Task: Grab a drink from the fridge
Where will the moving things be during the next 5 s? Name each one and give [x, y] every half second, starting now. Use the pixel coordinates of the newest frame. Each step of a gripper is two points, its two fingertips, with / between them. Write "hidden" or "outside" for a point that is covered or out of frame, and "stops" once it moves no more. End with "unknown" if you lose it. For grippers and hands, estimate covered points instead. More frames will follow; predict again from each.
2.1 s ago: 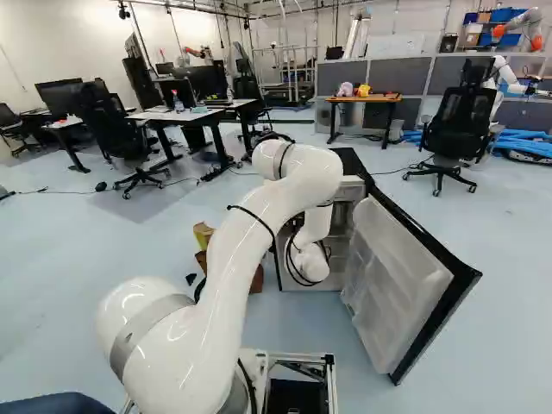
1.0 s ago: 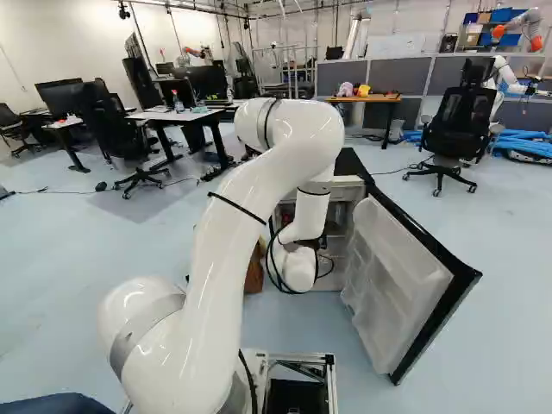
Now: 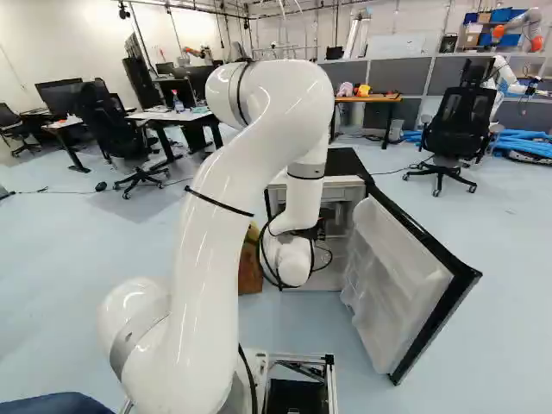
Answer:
red soda can: hidden [315, 222] [315, 221] [313, 219] [310, 217] [310, 214] [309, 210] [309, 203] [310, 192] [313, 183] [315, 173]
robot gripper: [306, 225]/[322, 225] [307, 223]/[322, 223] [307, 222]/[323, 222] [305, 220]/[322, 220] [303, 218]/[320, 218] [301, 215]/[319, 215] [300, 211]/[318, 211] [300, 204]/[318, 204] [302, 194]/[320, 194] [304, 184]/[323, 184] [305, 173]/[324, 173]

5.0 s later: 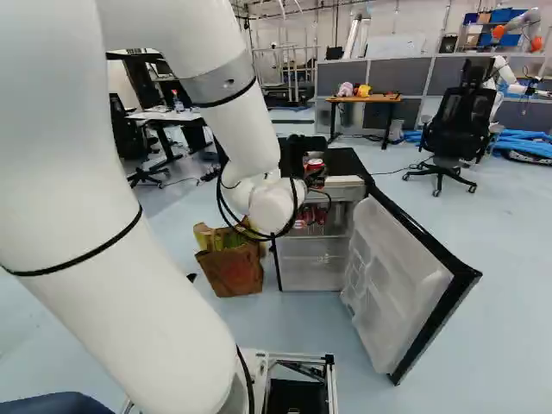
red soda can: [315, 173] [315, 166] [313, 165] [311, 165] [308, 164] [305, 164] stops
robot gripper: [305, 173]/[324, 173] [305, 167]/[324, 167] [304, 165]/[323, 165] [302, 164]/[320, 164] [300, 163]/[318, 163] [297, 162]/[315, 162] [295, 161]/[312, 161] [294, 161]/[311, 161] [293, 161]/[312, 161] [288, 160]/[317, 160] [283, 160]/[321, 159]

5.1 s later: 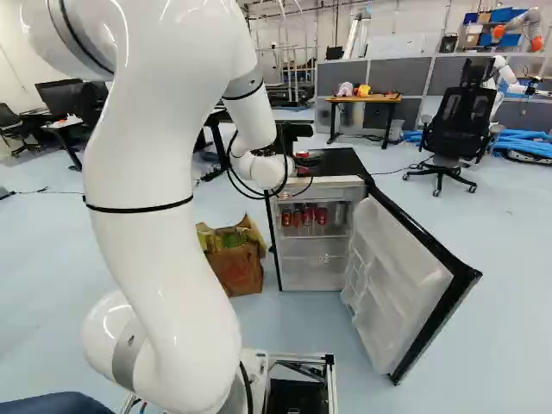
robot gripper: [282, 160]/[322, 159] [281, 162]/[323, 161] [285, 166]/[328, 166] [297, 166]/[339, 168] [313, 164]/[354, 169] [334, 161]/[372, 171] [351, 165]/[387, 179] [369, 171]/[403, 193] [386, 178]/[419, 205] [402, 183]/[437, 212] [414, 186]/[451, 216]

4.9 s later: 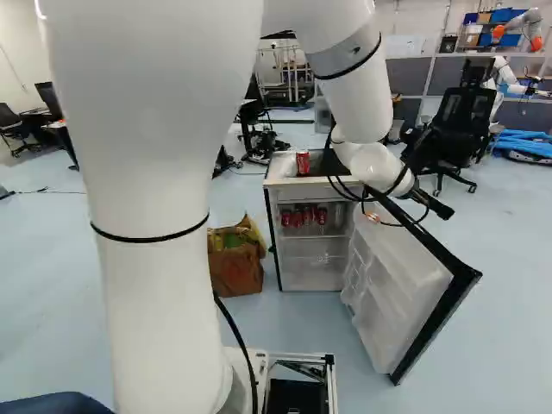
black mini fridge door with white lining: [404, 279] [404, 279] [404, 279] [404, 279] [404, 279] [403, 280] [399, 281] [386, 284] [374, 284] [359, 282] [349, 279]
robot gripper: [414, 185]/[451, 216] [413, 189]/[452, 220] [412, 193]/[454, 224] [411, 198]/[453, 229] [406, 204]/[445, 237] [403, 207]/[441, 241] [401, 210]/[440, 244] [398, 215]/[436, 250] [394, 219]/[432, 257] [387, 224]/[426, 263] [379, 230]/[419, 269]

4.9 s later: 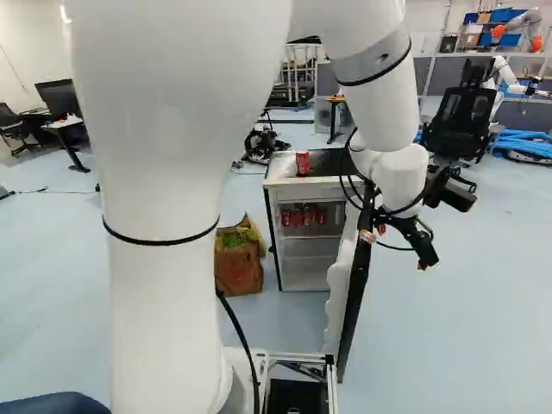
black mini fridge door with white lining: [351, 280] [342, 276] [336, 273] [331, 271] [327, 267] [324, 263] [321, 259] [319, 256] [319, 254] [318, 251] [318, 249]
robot gripper: [381, 229]/[421, 268] [369, 236]/[413, 273] [356, 242]/[403, 273] [343, 245]/[392, 272] [332, 245]/[382, 266] [325, 238]/[375, 252] [318, 230]/[366, 237] [310, 226]/[355, 231] [303, 225]/[347, 226] [296, 223]/[339, 222] [293, 219]/[335, 217]

